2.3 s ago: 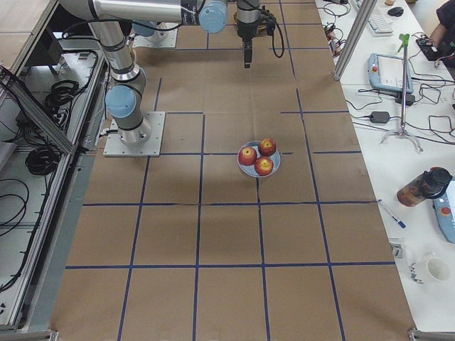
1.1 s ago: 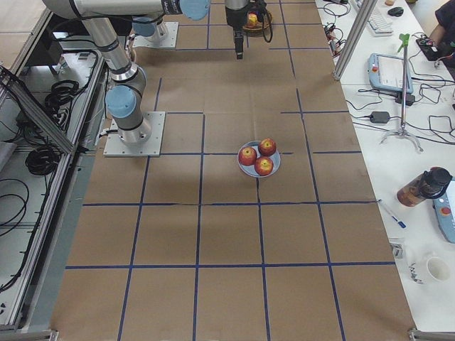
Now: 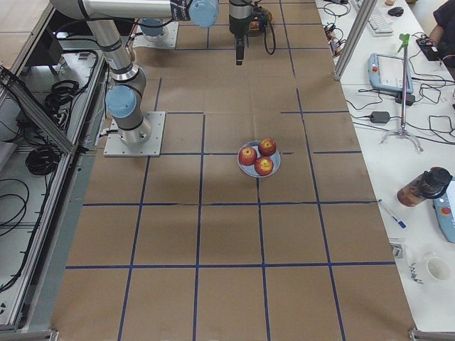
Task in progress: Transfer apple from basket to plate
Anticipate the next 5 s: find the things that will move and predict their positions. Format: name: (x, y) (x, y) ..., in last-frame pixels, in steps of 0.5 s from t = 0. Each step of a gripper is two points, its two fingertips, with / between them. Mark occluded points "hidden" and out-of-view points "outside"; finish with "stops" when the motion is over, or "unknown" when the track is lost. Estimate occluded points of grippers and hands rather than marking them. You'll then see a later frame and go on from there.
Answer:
robot's left gripper: (253, 2)/(250, 10) (258, 11)/(255, 19) (257, 20)/(254, 27) (256, 23)/(254, 27) (262, 17)/(260, 22) (264, 37)/(263, 42) (263, 63)/(262, 69) (261, 71)/(260, 78) (264, 62)/(262, 73) (262, 16)/(261, 26) outside
robot's right gripper: (239, 51)/(239, 65) (239, 50)/(240, 65) (241, 51)/(242, 66) (242, 52)/(242, 66) (242, 52)/(242, 66) (242, 52)/(242, 66) (241, 52)/(242, 66) (241, 52)/(242, 66) (241, 52)/(242, 67) (242, 52)/(242, 66) (249, 52)/(250, 67)

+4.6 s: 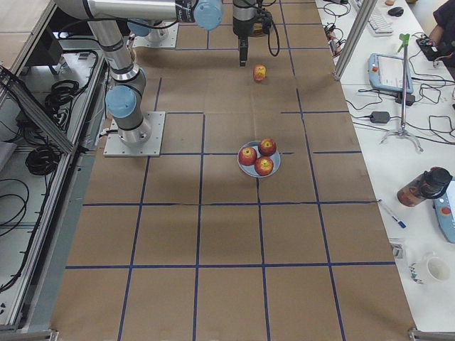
red-yellow apple: (259, 72) (259, 72) (259, 72) (259, 72) (259, 72) (259, 72) (262, 71) (267, 67) (268, 85) (265, 117) (262, 131)
robot's left gripper: (261, 11)/(260, 21) outside stops
robot's right gripper: (242, 52)/(242, 66) (250, 52)/(251, 66) (260, 48)/(260, 60) (261, 53)/(261, 65) (260, 60)/(260, 72) (258, 70)/(259, 81) (261, 73)/(261, 80) (268, 65)/(269, 72) (270, 87)/(272, 95) (264, 121)/(267, 130) (260, 138)/(263, 147)

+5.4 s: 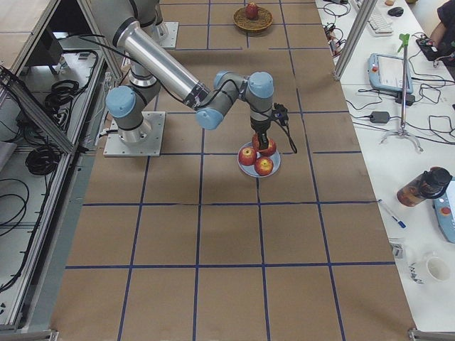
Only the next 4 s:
robot's right gripper: (259, 141)/(262, 151) (259, 144)/(262, 154) (259, 141)/(263, 157) (265, 120)/(270, 136) (252, 80)/(254, 95) (242, 62)/(243, 76) (240, 58)/(241, 72) stops

